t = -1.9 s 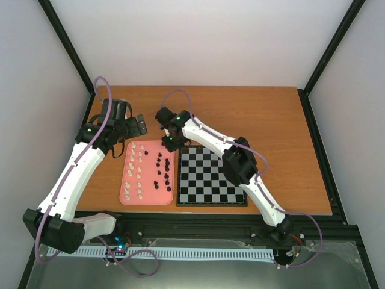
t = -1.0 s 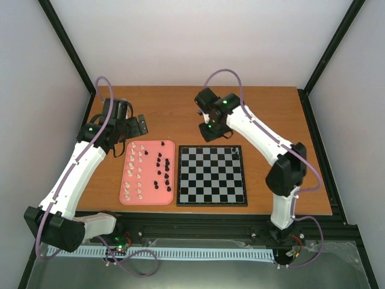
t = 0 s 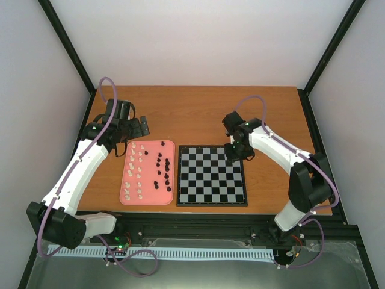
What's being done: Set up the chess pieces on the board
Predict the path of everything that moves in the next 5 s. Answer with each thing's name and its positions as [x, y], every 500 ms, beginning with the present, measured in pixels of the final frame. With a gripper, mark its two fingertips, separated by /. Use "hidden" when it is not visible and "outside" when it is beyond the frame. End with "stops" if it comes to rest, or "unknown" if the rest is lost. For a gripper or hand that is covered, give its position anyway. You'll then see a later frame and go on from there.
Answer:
robot's right gripper: [235, 158]/[235, 158] [238, 159]/[238, 159] [239, 162]/[239, 162] [238, 161]/[238, 161] [237, 160]/[238, 160] [234, 161]/[241, 160] [213, 142]/[228, 138] [176, 152]/[187, 147] [163, 159]/[173, 154] [163, 163]/[171, 158] [164, 164]/[171, 160]

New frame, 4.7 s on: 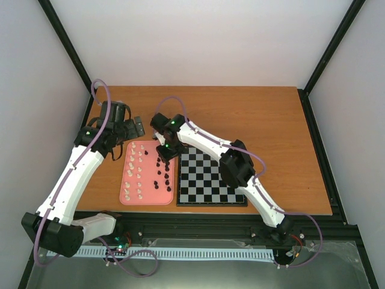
tall black chess piece: [167, 161] [167, 161] [168, 160] [168, 160] hidden hidden hidden hidden [237, 168] stops
robot's right gripper: [163, 163]/[171, 158] [164, 163]/[170, 160] [166, 162]/[168, 161] [163, 156]/[165, 155] [184, 146]/[187, 145] [226, 164]/[228, 164] [233, 169]/[236, 169] [235, 165]/[237, 165] [236, 166]/[239, 166] stops

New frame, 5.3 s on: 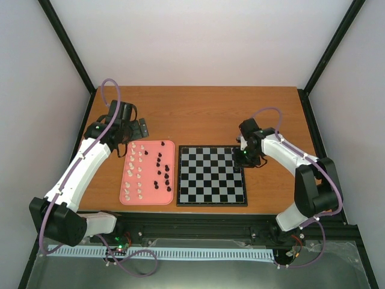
robot's left gripper: [121, 134]/[144, 128] [121, 133]/[144, 128] [118, 127]/[142, 121] [116, 127]/[140, 121] [115, 128]/[139, 121] [115, 128]/[139, 122] [115, 128]/[139, 122] [115, 129]/[139, 122] [115, 130]/[139, 124] [116, 130]/[140, 124] [118, 132]/[142, 126]
robot's right gripper: [235, 166]/[242, 166] [231, 151]/[244, 151] [185, 150]/[196, 146] [162, 163]/[172, 156] [164, 169]/[173, 163] [163, 170]/[171, 165] [165, 170]/[170, 166] [168, 169]/[169, 167] [168, 156]/[170, 154] [215, 161]/[218, 160] [233, 178]/[236, 178]

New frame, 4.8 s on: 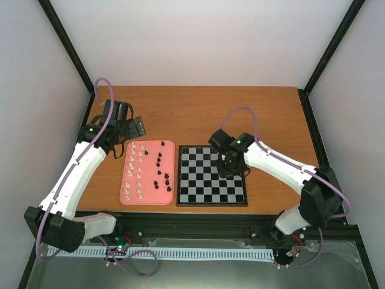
robot's right gripper: [227, 173]/[230, 172] [235, 177]/[238, 177] [236, 175]/[239, 174] [237, 176]/[239, 175] [237, 176]/[240, 176] [235, 176]/[243, 176] [227, 163]/[240, 162] [186, 154]/[198, 150] [166, 173]/[175, 166] [163, 180]/[170, 174] [164, 177]/[168, 173]

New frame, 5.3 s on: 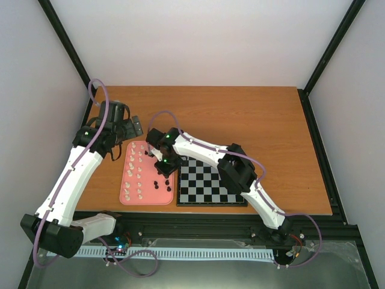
black chess bishop: [166, 176] [167, 175] hidden hidden hidden hidden hidden hidden [239, 183] stops
robot's right gripper: [165, 177]/[167, 175] [166, 169]/[167, 168] [207, 165]/[208, 164] [234, 182]/[235, 182] [238, 183]/[240, 183] [238, 182]/[240, 182] [239, 182]/[240, 182] [238, 181]/[239, 181] [238, 182]/[240, 182] stops

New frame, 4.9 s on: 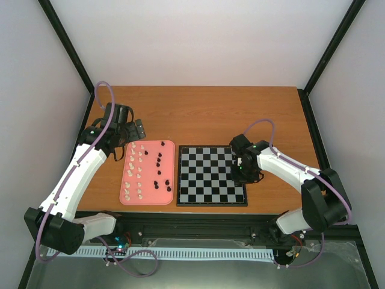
robot's left gripper: [117, 135]/[141, 129] [117, 135]/[141, 129] [117, 136]/[141, 130] [116, 130]/[140, 124] [113, 129]/[138, 122] [111, 130]/[136, 123] [111, 130]/[136, 123] stops
robot's right gripper: [236, 182]/[242, 182] [236, 181]/[243, 181] [234, 173]/[245, 173] [202, 161]/[215, 157] [167, 174]/[176, 167] [162, 185]/[169, 178] stops

